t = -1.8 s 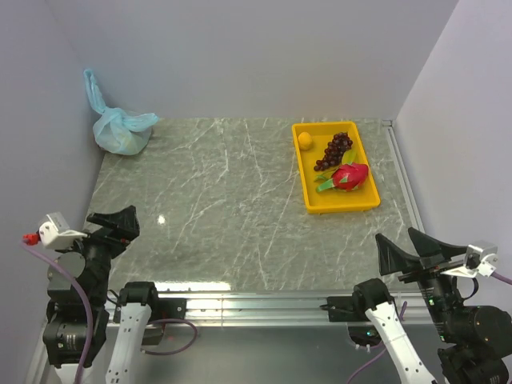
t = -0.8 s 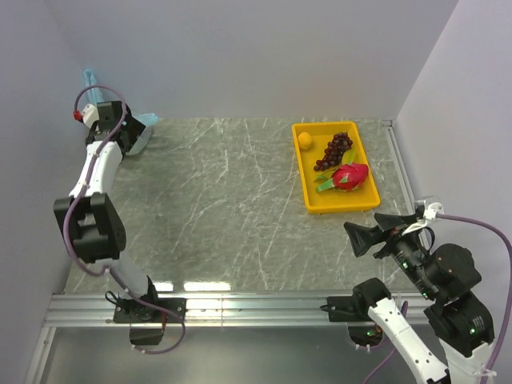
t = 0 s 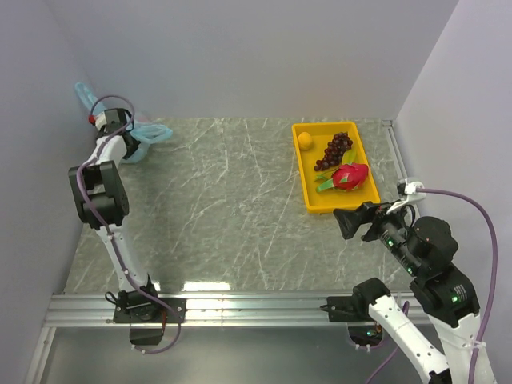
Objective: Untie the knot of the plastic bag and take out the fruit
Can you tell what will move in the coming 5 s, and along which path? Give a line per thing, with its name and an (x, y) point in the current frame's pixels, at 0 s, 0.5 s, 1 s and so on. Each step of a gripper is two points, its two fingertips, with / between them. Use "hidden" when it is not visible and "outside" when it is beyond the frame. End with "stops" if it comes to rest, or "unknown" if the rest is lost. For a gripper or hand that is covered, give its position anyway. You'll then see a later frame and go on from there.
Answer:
light blue plastic bag: (126, 134) (192, 184) (225, 213) (227, 218) (229, 222) (233, 228) (230, 221) (226, 216) (227, 219) (229, 224) (236, 215)
large yellow lemon: hidden (239, 211) (239, 222) (238, 233) (242, 237) (244, 243) (230, 236) (223, 233) hidden (216, 222) (219, 231)
robot's left gripper: (132, 151)/(132, 151) (213, 172)/(213, 172) (203, 236)/(216, 231) (201, 211)/(217, 200) (212, 221)/(213, 220) (217, 224)/(217, 224) (182, 206)/(182, 206) (175, 205)/(193, 194) (197, 193)/(219, 187) (211, 224)/(211, 224) (181, 215)/(181, 215)
robot's right gripper: (334, 208)/(361, 203) (324, 219)/(349, 211) (301, 224)/(322, 218) (263, 175)/(284, 172) (223, 191)/(242, 184) (230, 210)/(231, 209) (287, 177)/(287, 177) (251, 204)/(269, 198) (244, 196)/(261, 182) (254, 212)/(255, 211) (289, 196)/(289, 196)

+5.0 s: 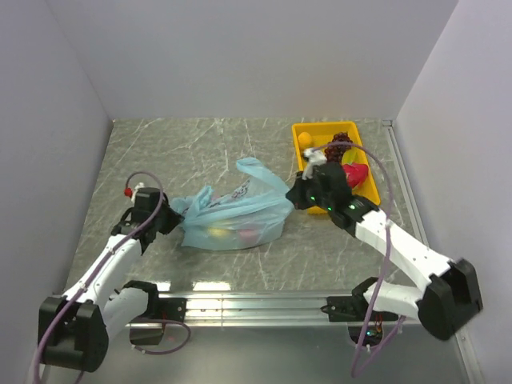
light blue plastic bag: (236, 215) (235, 218) (234, 221) (229, 226) (230, 229) stops
red apple: (248, 234) (248, 235) (248, 237) (241, 235) (239, 236) (239, 237) (235, 240) (239, 224) (276, 188) (317, 171) (313, 166)
robot's left gripper: (182, 217)/(182, 217) (185, 198)/(185, 198) (186, 220)/(186, 220) (186, 219)/(186, 219) (186, 219)/(186, 219) (185, 229)/(185, 229) (184, 236)/(184, 236) (183, 230)/(183, 230) stops
robot's right gripper: (286, 196)/(286, 196) (267, 199)/(283, 192) (230, 204)/(238, 198) (243, 260)/(250, 253) (236, 262)/(244, 253) (231, 234)/(240, 229) (227, 251)/(248, 241) (226, 245)/(246, 235) (279, 171)/(302, 169) (304, 163)/(329, 167) (232, 210)/(242, 203)

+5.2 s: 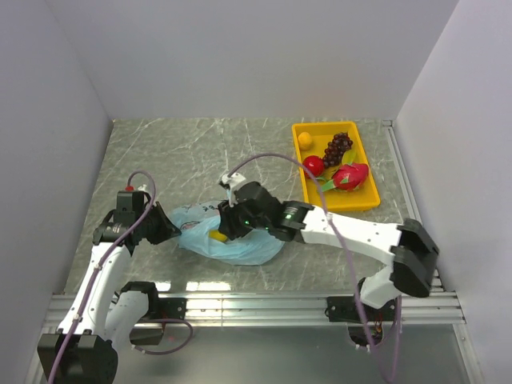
light blue plastic bag: (230, 230) (229, 228) (224, 223) (224, 224) (226, 224) (228, 223) (228, 223) (227, 222) (225, 215) (220, 211) (222, 210)
large yellow lemon: (218, 234) (218, 232) (208, 229) (221, 226) (281, 184) (316, 181) (319, 194) stops
orange-pink peach: hidden hidden hidden hidden (225, 217) (225, 217) (225, 217) hidden (222, 209) (214, 204) (213, 199)
robot's left gripper: (179, 231)/(179, 231) (179, 229)/(179, 229) (181, 227)/(181, 227) (178, 226)/(178, 226) (178, 226)/(178, 226) (179, 223)/(179, 223) (183, 223)/(183, 223) (182, 219)/(182, 219) (183, 215)/(183, 215) (185, 221)/(185, 221) (184, 223)/(184, 223)
robot's right gripper: (220, 229)/(227, 224) (211, 239)/(230, 230) (197, 233)/(218, 225) (214, 233)/(234, 222) (261, 173)/(284, 166) (310, 178)/(333, 183) (275, 182)/(298, 178) (222, 228)/(227, 225) (214, 214)/(238, 206) (200, 211)/(222, 204) (211, 212)/(222, 207)

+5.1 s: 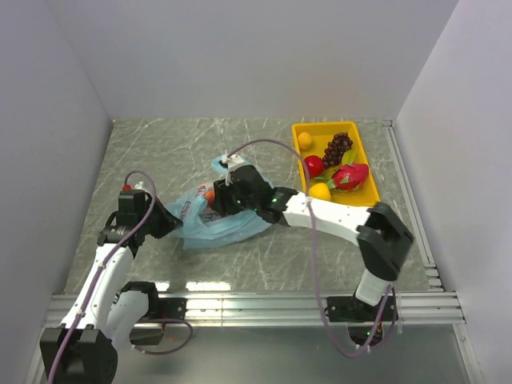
light blue plastic bag: (222, 210) (224, 208) (226, 207) (228, 207) (230, 207) (231, 210) (229, 214) (229, 218) (232, 224) (232, 223) (235, 215)
orange-pink peach: (214, 198) (215, 210) (260, 162) (318, 132) stops
round yellow fruit: hidden hidden (226, 234) (227, 234) (228, 233) (228, 228) hidden (232, 227) (234, 235) (235, 230) (265, 189)
robot's left gripper: (181, 222)/(181, 222) (177, 216)/(177, 216) (177, 217)/(177, 217) (180, 215)/(180, 215) (183, 215)/(183, 215) (185, 217)/(185, 217) (188, 234)/(188, 234) (188, 238)/(188, 238) (189, 238)/(189, 238) (189, 238)/(189, 238) (187, 228)/(187, 228)
robot's right gripper: (213, 206)/(223, 202) (224, 222)/(232, 214) (265, 175)/(275, 171) (319, 143)/(330, 146) (318, 133)/(338, 141) (233, 179)/(244, 173) (228, 222)/(236, 217) (229, 234)/(250, 222) (230, 242)/(249, 230) (230, 237)/(249, 228) (231, 209)/(252, 199)

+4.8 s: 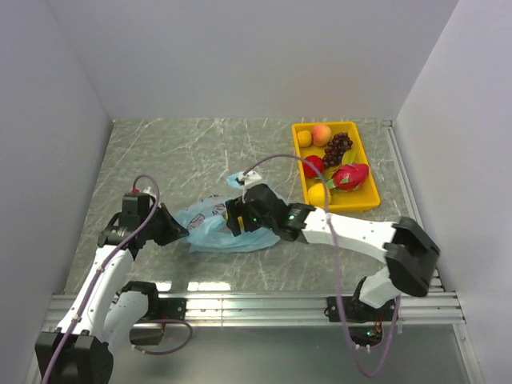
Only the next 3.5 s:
light blue plastic bag: (232, 220) (238, 210) (244, 203) (238, 198) (232, 194) (210, 186) (174, 173) (142, 165)
round yellow fruit: (237, 218) (296, 158) (329, 158) stops
robot's left gripper: (187, 232)/(187, 232) (189, 222)/(189, 222) (198, 198)/(198, 198) (197, 192)/(197, 192) (191, 189)/(191, 189) (169, 200)/(169, 200) (134, 163)/(134, 163) (125, 195)/(149, 180)
robot's right gripper: (229, 224)/(248, 215) (285, 162)/(307, 162) (320, 155)/(342, 164) (306, 153)/(330, 159) (307, 173)/(331, 175) (306, 186)/(330, 185) (327, 178)/(354, 180) (350, 186)/(380, 192)

